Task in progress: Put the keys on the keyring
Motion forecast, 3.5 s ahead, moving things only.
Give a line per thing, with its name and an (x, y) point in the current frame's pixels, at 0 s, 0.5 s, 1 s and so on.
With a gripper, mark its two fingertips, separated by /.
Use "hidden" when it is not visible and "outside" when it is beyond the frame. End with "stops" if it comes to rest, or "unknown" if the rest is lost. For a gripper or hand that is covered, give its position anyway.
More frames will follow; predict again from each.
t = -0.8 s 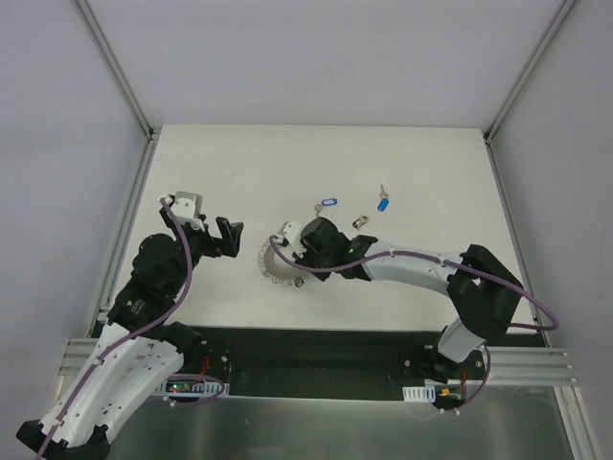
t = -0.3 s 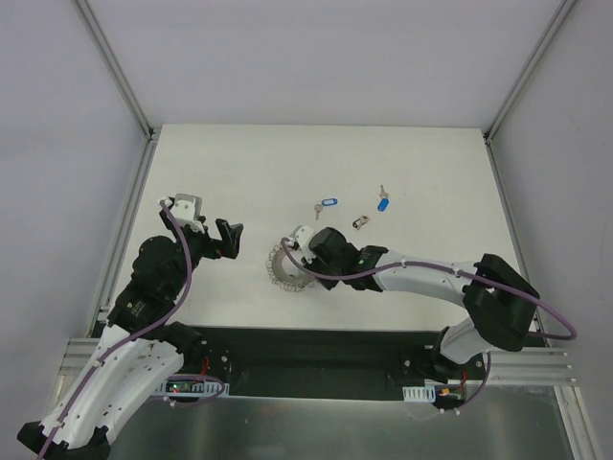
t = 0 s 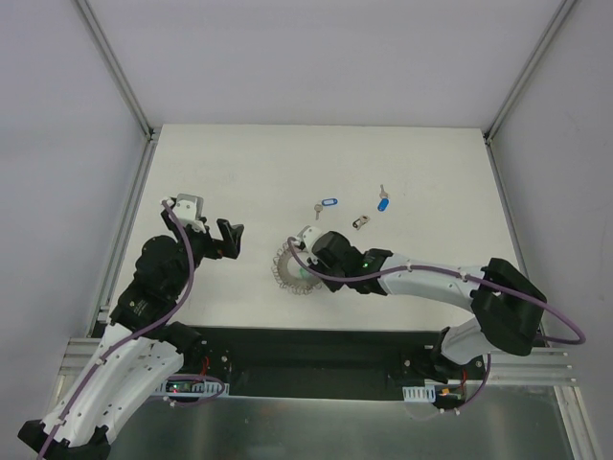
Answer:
robot's left gripper: (206, 215)/(242, 223) (205, 215)/(241, 222) (199, 215)/(236, 220) (207, 218)/(242, 223) (203, 219)/(239, 222) (192, 217)/(229, 218) (189, 218)/(227, 218) (174, 217)/(212, 214)
robot's right gripper: (324, 276)/(324, 276) (320, 276)/(331, 267) (336, 243)/(369, 232) (418, 242)/(449, 261) (443, 250)/(479, 269) (444, 249)/(481, 265) (444, 243)/(482, 257) (453, 238)/(490, 254)

